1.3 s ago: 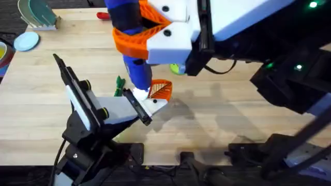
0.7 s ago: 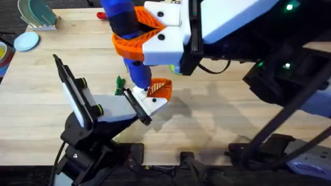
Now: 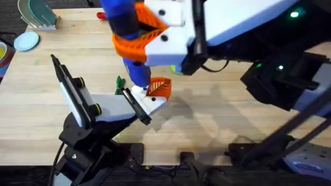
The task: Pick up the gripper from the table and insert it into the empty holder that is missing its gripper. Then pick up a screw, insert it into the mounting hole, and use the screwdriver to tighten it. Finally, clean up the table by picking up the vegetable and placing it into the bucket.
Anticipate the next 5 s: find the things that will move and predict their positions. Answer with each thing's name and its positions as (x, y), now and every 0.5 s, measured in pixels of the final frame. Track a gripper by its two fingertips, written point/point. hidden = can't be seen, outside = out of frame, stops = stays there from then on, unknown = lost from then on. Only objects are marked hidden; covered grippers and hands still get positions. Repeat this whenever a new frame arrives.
blue electric screwdriver: (129, 38) (165, 15) (229, 34) (227, 38) (225, 41) stops
green toy vegetable: (119, 88) (119, 88) (119, 88) (119, 88) (119, 88) (119, 88) (119, 88) (119, 88) (119, 88) (119, 88) (117, 79)
left gripper: (168, 79)/(171, 81) (168, 81)/(170, 83) (166, 79)/(169, 81) (166, 79)/(168, 81) (166, 79)/(168, 81) (160, 75)/(174, 86) (137, 66)/(164, 77) (107, 61)/(138, 60) (100, 66)/(130, 65) (106, 77)/(128, 77) (109, 73)/(124, 73)
right gripper: (117, 14)/(113, 35) (158, 0)/(154, 0) (217, 22)/(212, 30) (218, 28)/(218, 37) (219, 34)/(225, 45) (221, 23)/(235, 30) (222, 20)/(234, 24) (219, 22)/(230, 27) (219, 29)/(229, 34) (219, 30)/(229, 35) (219, 32)/(229, 37)

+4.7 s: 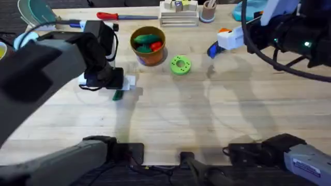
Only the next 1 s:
green toy vegetable: (119, 88) (115, 73) (111, 58)
left gripper: (110, 81)/(128, 82) (108, 67)/(121, 68) (106, 53)/(114, 54)

